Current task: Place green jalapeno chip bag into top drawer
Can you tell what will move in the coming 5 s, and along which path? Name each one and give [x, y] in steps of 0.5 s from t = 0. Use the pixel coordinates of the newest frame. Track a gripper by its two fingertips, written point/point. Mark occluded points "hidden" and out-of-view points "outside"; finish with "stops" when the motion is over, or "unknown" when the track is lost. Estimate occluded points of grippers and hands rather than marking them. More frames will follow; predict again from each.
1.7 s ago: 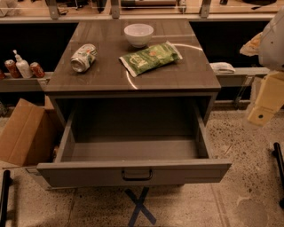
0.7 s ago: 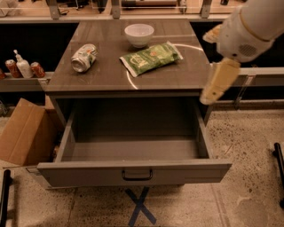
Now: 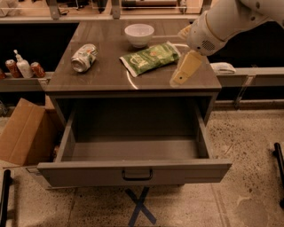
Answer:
green jalapeno chip bag: [150, 59] [150, 59] [150, 59] [150, 59] [150, 59] [150, 59] [150, 59] [151, 58] [151, 56] [151, 51] [152, 46]
robot gripper with yellow fingers: [173, 84]/[178, 34] [172, 80]/[178, 31] [171, 72]/[179, 25] [169, 69]/[179, 24] [167, 68]/[179, 26] [165, 67]/[178, 29] [161, 66]/[175, 33] [157, 65]/[168, 38] [154, 60]/[156, 48] [153, 51]/[154, 43] [153, 43]/[153, 38]

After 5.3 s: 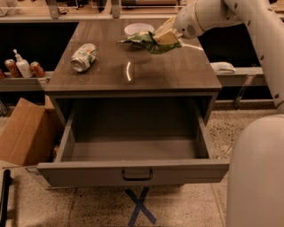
green jalapeno chip bag: [151, 42] [151, 44] [151, 51] [144, 63] [140, 75] [136, 86] [132, 97] [139, 111] [146, 125] [148, 128] [145, 144]
robot gripper with yellow fingers: [154, 39]/[154, 34] [153, 40]/[153, 35] [153, 47]/[152, 42] [148, 59]/[147, 53] [145, 71]/[143, 65] [142, 83]/[140, 75] [139, 94]/[138, 86] [145, 108]/[143, 102] [151, 123]/[149, 117] [153, 123]/[153, 112] [148, 129]/[152, 102]

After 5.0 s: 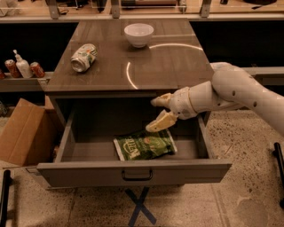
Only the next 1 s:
robot gripper with yellow fingers: [148, 129]/[152, 102] [150, 132]/[154, 100] [152, 136]/[155, 98]

